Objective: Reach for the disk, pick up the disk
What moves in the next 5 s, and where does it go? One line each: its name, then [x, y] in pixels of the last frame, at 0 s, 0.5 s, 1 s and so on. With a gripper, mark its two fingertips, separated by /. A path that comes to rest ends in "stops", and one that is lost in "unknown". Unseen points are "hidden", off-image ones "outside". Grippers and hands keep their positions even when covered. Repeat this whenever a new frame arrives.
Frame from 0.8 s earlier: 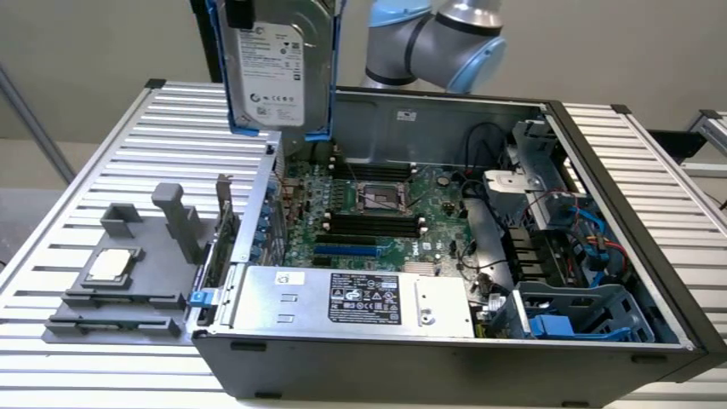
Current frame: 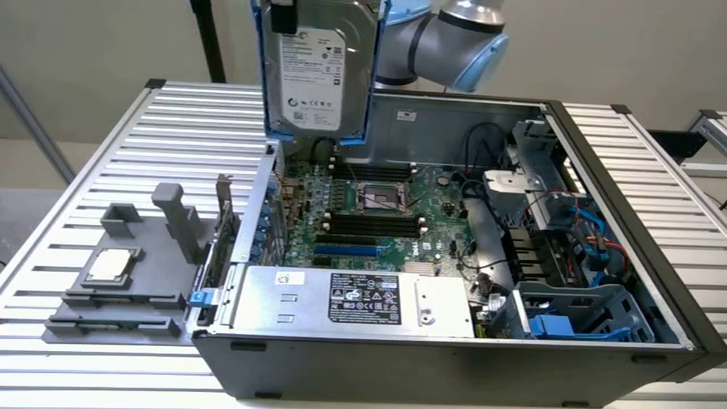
hard drive in blue caddy: [318, 62] [336, 68] [354, 74] [372, 80] [391, 86] [413, 93] [437, 100] [461, 107] [484, 114] [508, 122] [530, 132]
gripper: [284, 17]/[281, 28] [305, 22]/[304, 33] [322, 29]/[321, 40] [338, 35]/[338, 47] [360, 41]/[360, 54] [382, 48]/[384, 61] [406, 54]/[409, 68] [429, 61]/[434, 76] [453, 69]/[459, 84] [478, 77]/[485, 93] [501, 87]/[510, 103]

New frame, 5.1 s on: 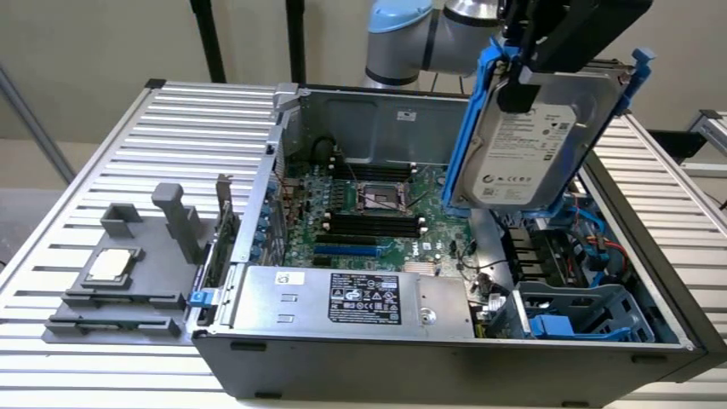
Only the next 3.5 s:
hard drive in blue caddy: [535, 134] [556, 143] [573, 151] [599, 163] [622, 177] [642, 190] [652, 200] [662, 211]
gripper: [505, 89]/[514, 106] [524, 99]/[535, 118] [545, 111]/[558, 130] [569, 122]/[583, 142] [594, 132]/[610, 154] [616, 149]/[633, 173] [632, 166]/[650, 191] [645, 177]/[664, 202]

